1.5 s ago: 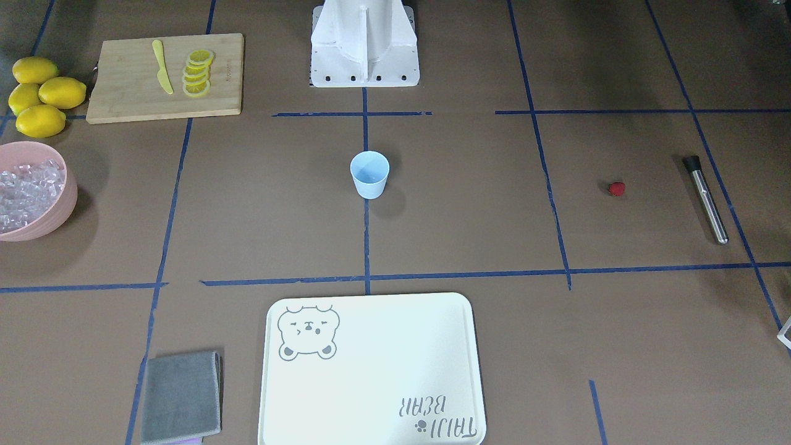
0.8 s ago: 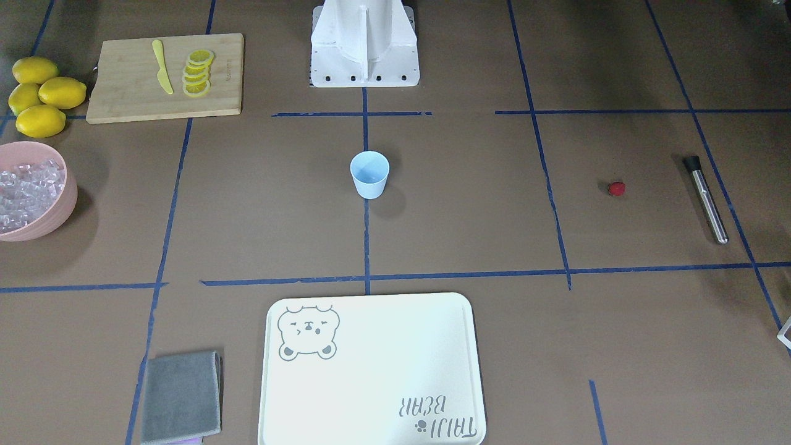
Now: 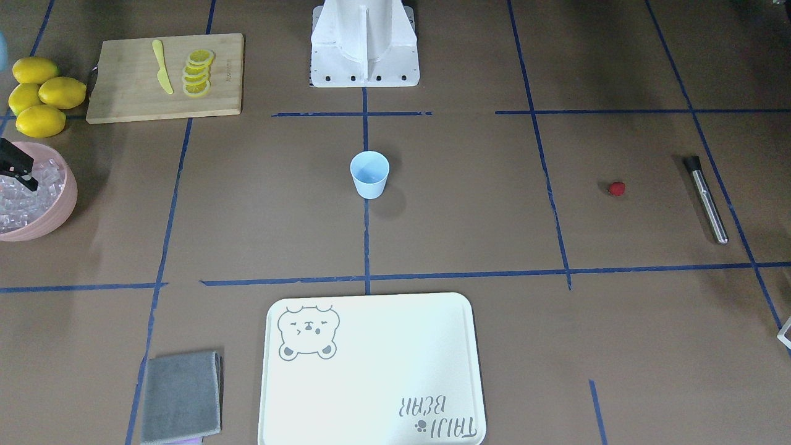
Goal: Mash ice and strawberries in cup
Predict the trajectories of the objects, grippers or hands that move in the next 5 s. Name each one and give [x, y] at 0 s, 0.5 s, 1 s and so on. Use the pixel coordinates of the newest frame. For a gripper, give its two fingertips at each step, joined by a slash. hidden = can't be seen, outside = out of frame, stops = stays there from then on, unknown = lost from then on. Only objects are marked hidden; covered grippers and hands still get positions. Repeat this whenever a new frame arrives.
clear ice cube: [31, 185] [31, 185] [31, 185] [31, 185] [31, 185] [78, 190] [167, 189] [290, 178] [362, 162] [365, 169] [367, 176]
robot's right gripper: [36, 188]/outside [58, 183]/[13, 193] [56, 183]/[17, 191] [53, 184]/[20, 191] [46, 186]/[35, 189] [61, 187]/[49, 190] [182, 190]/[170, 193] [306, 178]/[294, 180] [374, 160]/[363, 161] [380, 159]/[369, 160] [387, 153]/[350, 156]

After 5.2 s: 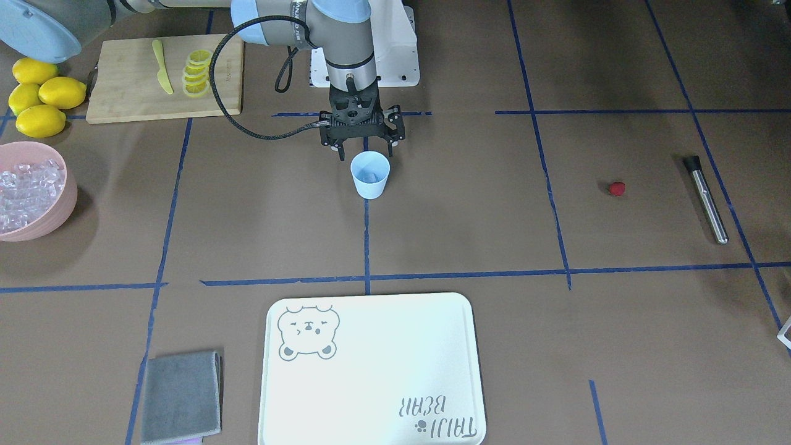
clear ice cube: [5, 178] [5, 178] [5, 178] [5, 178] [5, 178] [5, 178] [5, 178] [5, 178] [5, 178] [17, 180] [57, 187]
robot's right gripper: [390, 152]/[346, 156] [361, 176]/[314, 178] [239, 208]/[186, 215] [76, 204]/[16, 218] [12, 184]/outside [17, 180]/outside [30, 172]/outside [26, 172]/outside [23, 175]/outside [20, 175]/[8, 178] [63, 183]/[50, 186]

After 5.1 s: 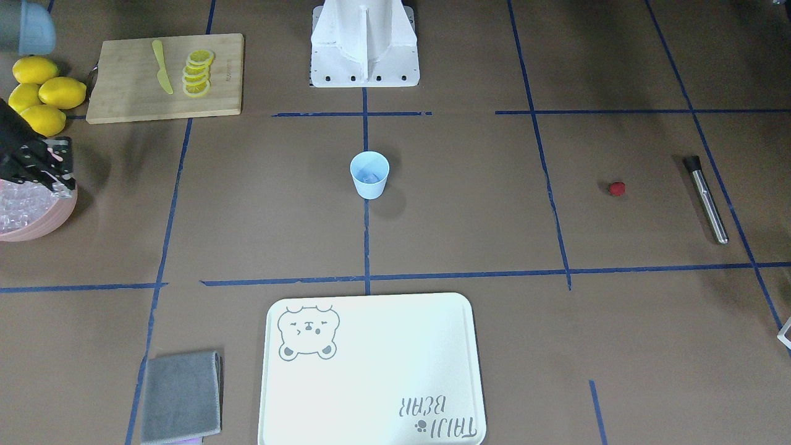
clear ice cube: [62, 188] [179, 174] [295, 161] [359, 157] [364, 166] [368, 175] stops
robot's right gripper: [76, 186]/[64, 189] [217, 186]/[206, 188] [330, 160]/[318, 161] [372, 151]/[361, 151] [381, 149]/[357, 150] [389, 147]/[344, 149] [342, 181]/[294, 183] [220, 204]/[168, 211] [68, 189]/[13, 202] [19, 181]/outside [16, 190]/outside

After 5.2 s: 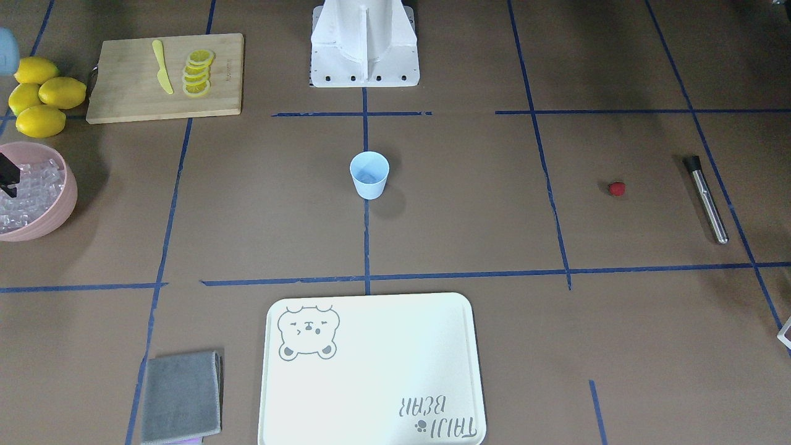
clear ice cube: [9, 200] [9, 200] [10, 201] [13, 202] [55, 199] [170, 187] [285, 175] [371, 165] [373, 160] [370, 173] [370, 177]
robot's right gripper: [17, 193]/outside [23, 195]/outside [22, 196]/outside [15, 199]/[2, 201] [59, 207]/[45, 210] [217, 203]/[204, 205] [332, 182]/[320, 183] [383, 162]/[371, 163] [381, 159]/[370, 159] [392, 152]/[360, 153] [398, 152]/[353, 153]

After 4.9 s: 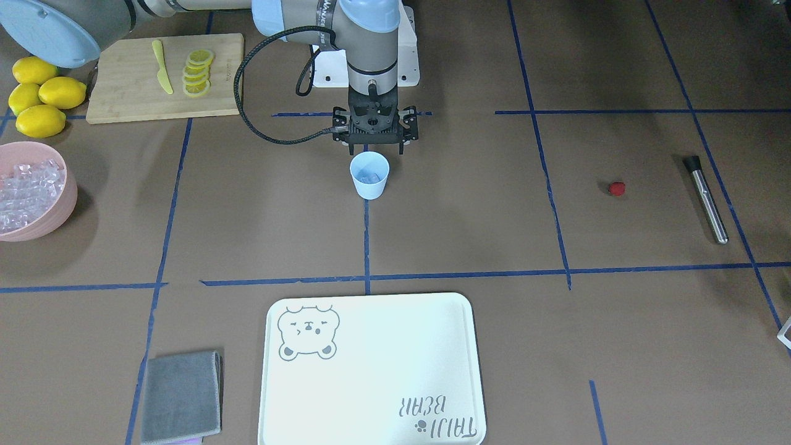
robot's left gripper: outside outside outside outside outside outside outside/[764, 160] [712, 181]/[669, 172] [658, 189]/[618, 184] [642, 197]/[604, 191] [634, 197]/[597, 191]
robot's right gripper: [400, 150]/[355, 150] [368, 181]/[319, 183] [219, 221]/[163, 230] [38, 188]/outside outside outside stops

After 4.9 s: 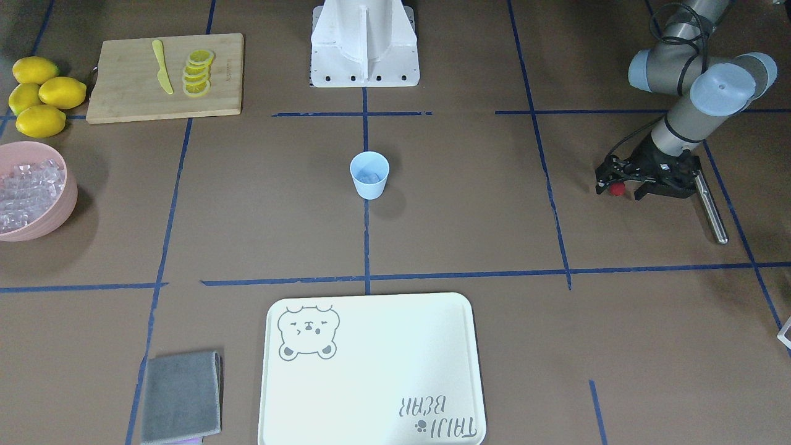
red strawberry: [617, 188] [617, 188] [590, 184] [545, 178] [501, 172] [450, 166] [394, 158] [369, 158] [370, 164] [371, 171] [371, 171]
robot's left gripper: [635, 197]/[598, 191] [622, 196]/[603, 192] [616, 192]/[603, 190] [585, 191]/[571, 188] [520, 186]/[504, 185] [442, 168]/[427, 169] [391, 161]/[375, 161] [371, 158]/[354, 159] [384, 153]/[342, 155] [443, 151]/[397, 149] [601, 164]/[551, 157]

